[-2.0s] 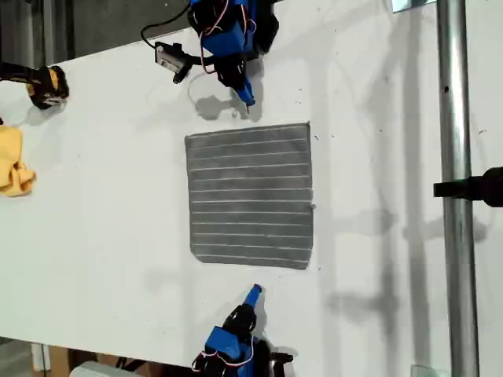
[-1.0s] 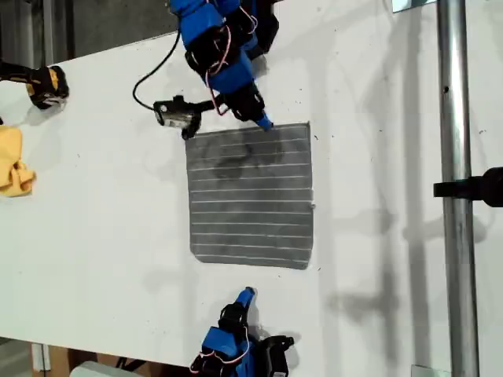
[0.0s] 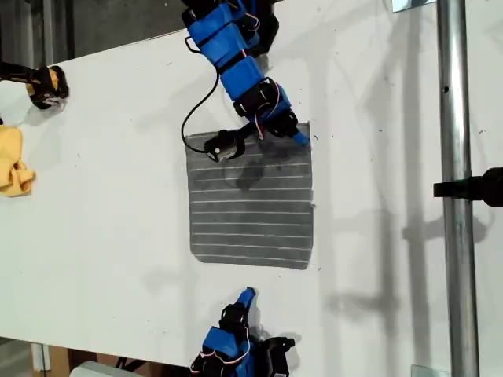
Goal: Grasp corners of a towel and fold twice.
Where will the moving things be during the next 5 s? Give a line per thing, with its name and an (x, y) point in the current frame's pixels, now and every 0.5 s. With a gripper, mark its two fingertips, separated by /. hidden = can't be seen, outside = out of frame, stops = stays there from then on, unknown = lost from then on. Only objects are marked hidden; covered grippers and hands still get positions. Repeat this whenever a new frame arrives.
gray striped towel: (251, 196) (251, 195) (251, 193) (251, 193) (251, 193) (251, 193) (251, 193) (254, 194) (262, 195) (270, 196) (268, 196)
robot's left gripper: (252, 286)/(252, 287) (253, 287)/(253, 287) (253, 287)/(253, 288) (264, 270)/(264, 271) (284, 245)/(284, 246) (287, 253)/(274, 269) (296, 244)/(284, 259) (300, 242)/(295, 249) (307, 249)/(307, 250) (331, 263)/(330, 265) (310, 264)/(310, 265)
robot's right gripper: (285, 120)/(297, 139) (293, 125)/(302, 141) (293, 125)/(294, 125) (292, 126)/(292, 126) (292, 126)/(292, 126) (292, 126)/(292, 126) (293, 125)/(293, 126) (295, 124)/(295, 124) (299, 123)/(299, 123) (322, 105)/(322, 105) (302, 107)/(303, 107)

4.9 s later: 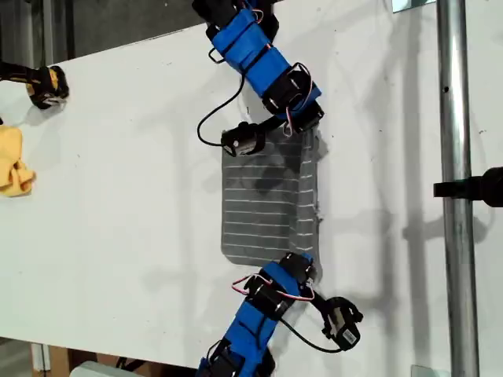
gray striped towel: (270, 196) (254, 195) (242, 195) (239, 196) (241, 196) (245, 196) (247, 196) stops
robot's left gripper: (316, 266)/(315, 267) (259, 248)/(258, 249) (222, 245)/(221, 246) (232, 250)/(231, 251) (256, 249)/(255, 250) (258, 256)/(251, 268) (239, 289)/(234, 304) (255, 284)/(255, 291) (255, 285)/(256, 292) (260, 288)/(261, 295) (261, 289)/(261, 296)
robot's right gripper: (307, 106)/(307, 106) (248, 116)/(248, 117) (196, 121)/(196, 121) (224, 122)/(224, 122) (247, 119)/(247, 120) (250, 113)/(252, 122) (234, 88)/(234, 106) (252, 91)/(246, 110) (251, 99)/(244, 125) (244, 120)/(241, 147) (244, 136)/(242, 149)

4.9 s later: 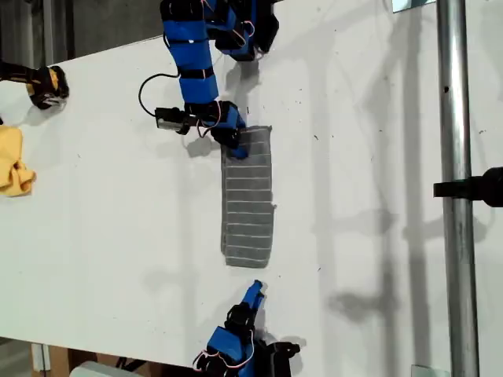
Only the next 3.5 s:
gray striped towel: (247, 196) (249, 166) (252, 134) (254, 163) (252, 171) (250, 175) stops
robot's right gripper: (244, 132)/(242, 147) (242, 133)/(242, 134) (239, 89)/(239, 90) (235, 151)/(235, 152) (240, 183)/(240, 185) (227, 164)/(226, 178) (242, 103)/(242, 103) (249, 96)/(248, 97)

